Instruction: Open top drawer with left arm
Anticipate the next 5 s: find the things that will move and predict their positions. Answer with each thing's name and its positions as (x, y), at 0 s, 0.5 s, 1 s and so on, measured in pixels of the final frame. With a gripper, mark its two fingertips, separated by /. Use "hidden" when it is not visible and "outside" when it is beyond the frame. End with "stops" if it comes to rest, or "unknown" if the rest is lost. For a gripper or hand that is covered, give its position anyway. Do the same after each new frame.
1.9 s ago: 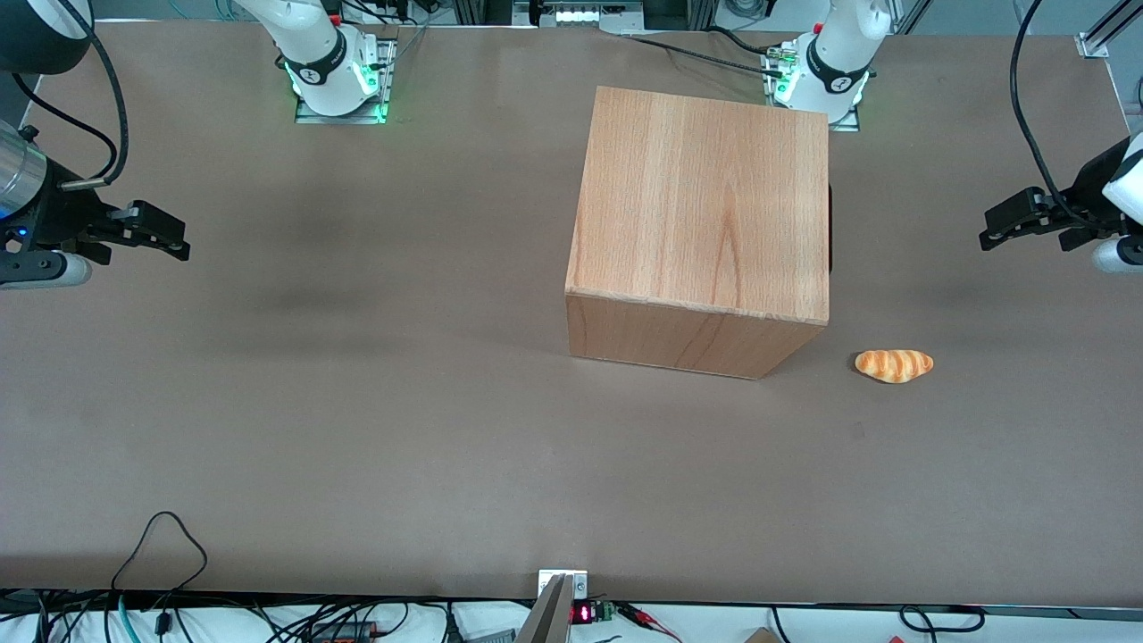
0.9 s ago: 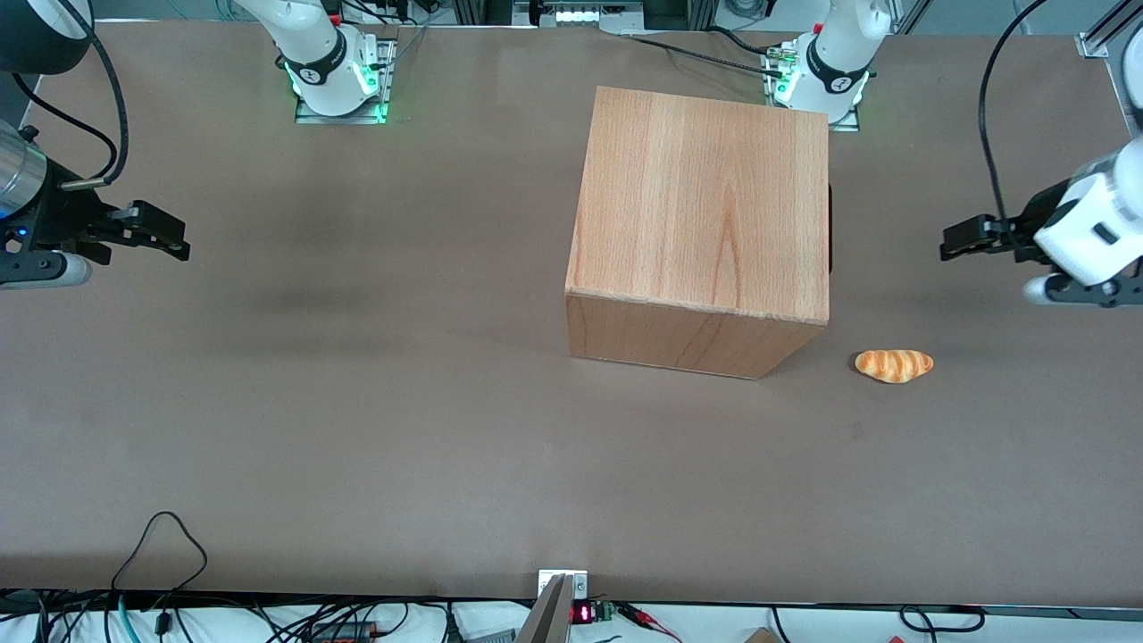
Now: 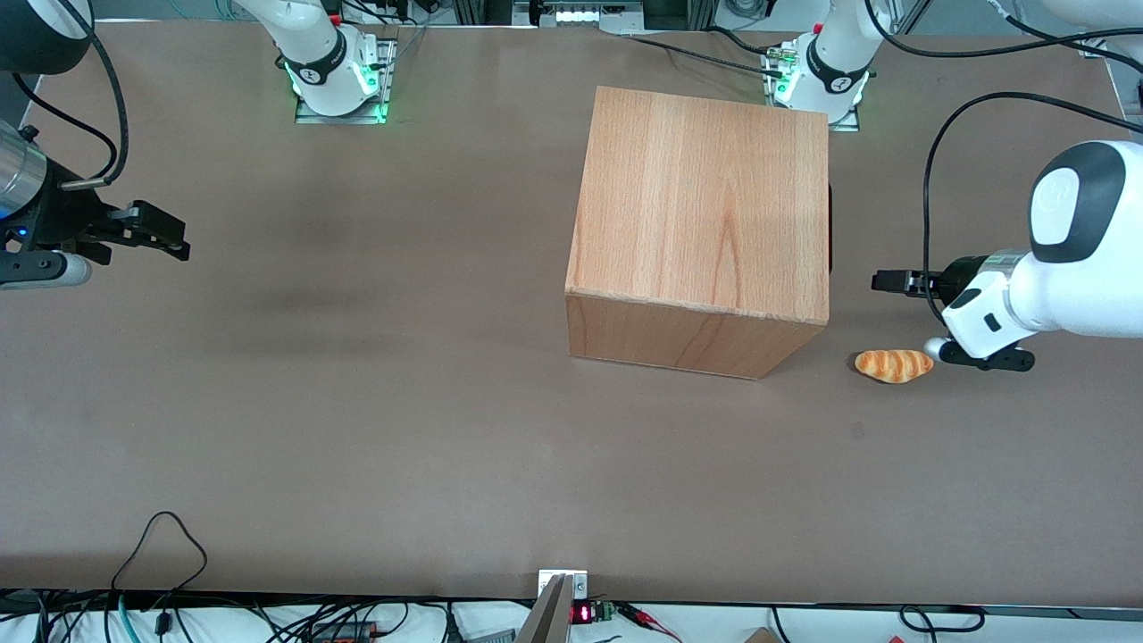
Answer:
wooden top drawer with black handle: (730, 236) (730, 236) (730, 236) (730, 236) (730, 236) (730, 236) (744, 237) (759, 238) (795, 241) (816, 243) (833, 244)
gripper: (874, 282)/(928, 289) (865, 259)/(910, 274) (842, 242)/(881, 261) (832, 236)/(869, 256) (824, 232)/(860, 253) (820, 240)/(856, 260) (822, 250)/(858, 269) (845, 260)/(884, 277) (884, 266)/(924, 280) (911, 269)/(949, 286) (930, 270)/(967, 288)

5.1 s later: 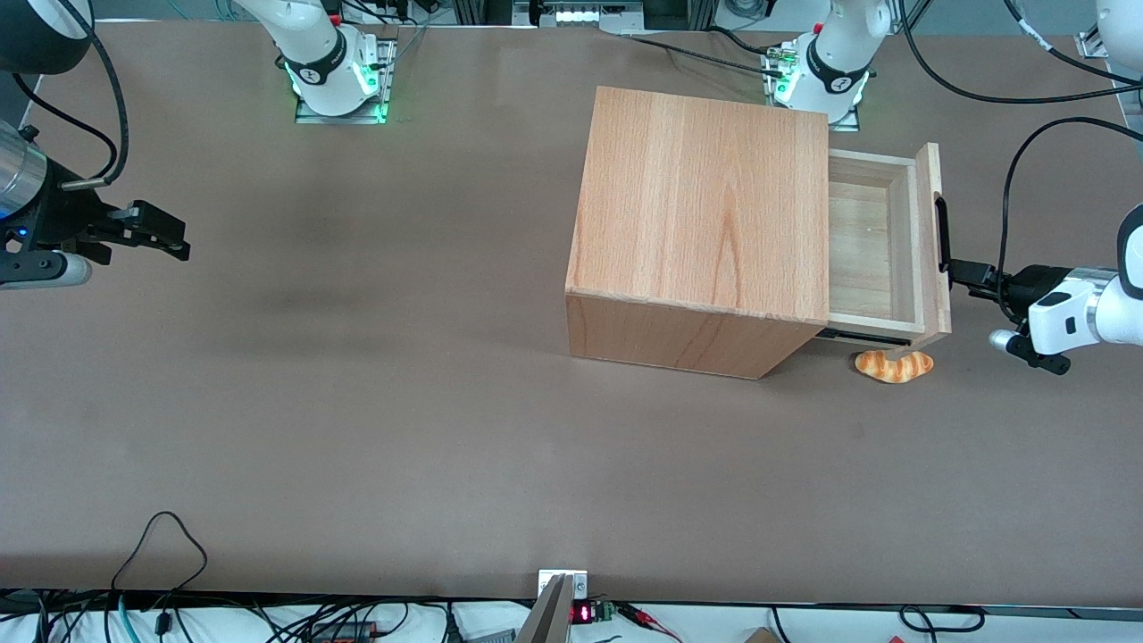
wooden top drawer with black handle: (838, 245) (846, 246) (858, 246) (867, 248) (876, 249) (883, 250) stops
gripper: (933, 271)/(970, 289) (942, 271)/(979, 289) (954, 273)/(992, 290) (963, 275)/(1002, 291) (973, 277)/(1013, 293) (980, 279)/(1021, 294) (986, 283)/(1029, 298) (989, 282)/(1031, 300) (1004, 277)/(1047, 296) (1032, 267)/(1078, 287) (1061, 244)/(1118, 259)

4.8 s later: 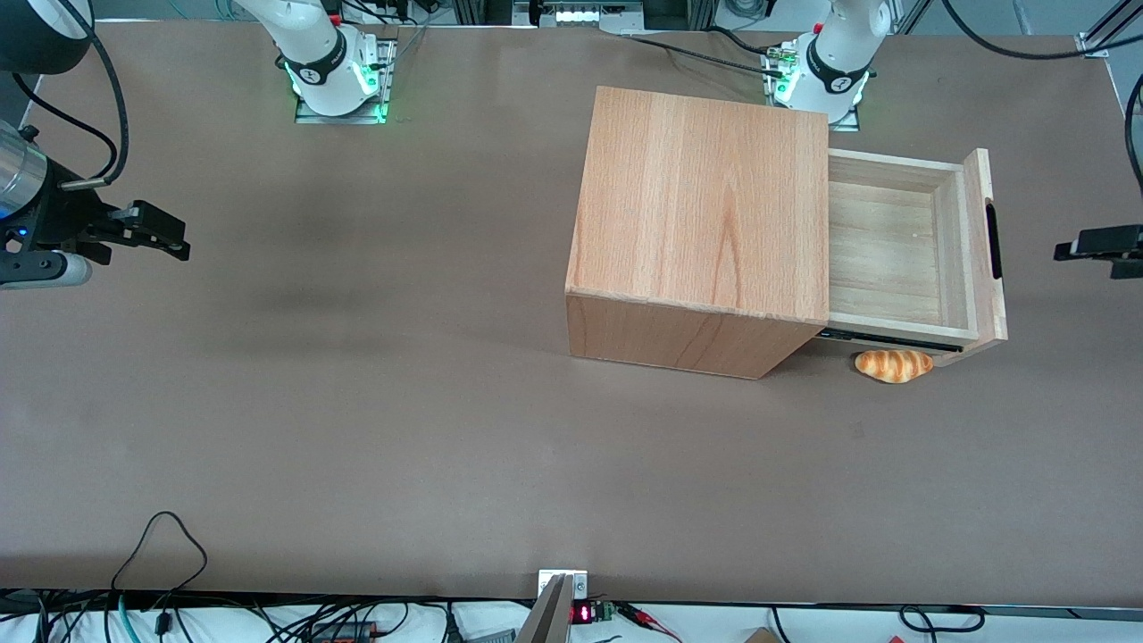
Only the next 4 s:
gripper: (1058, 253)/(1110, 271) (1021, 235)/(1081, 246) (971, 216)/(1037, 220) (972, 214)/(1038, 215) (972, 219)/(1040, 218) (967, 220)/(1035, 221) stops

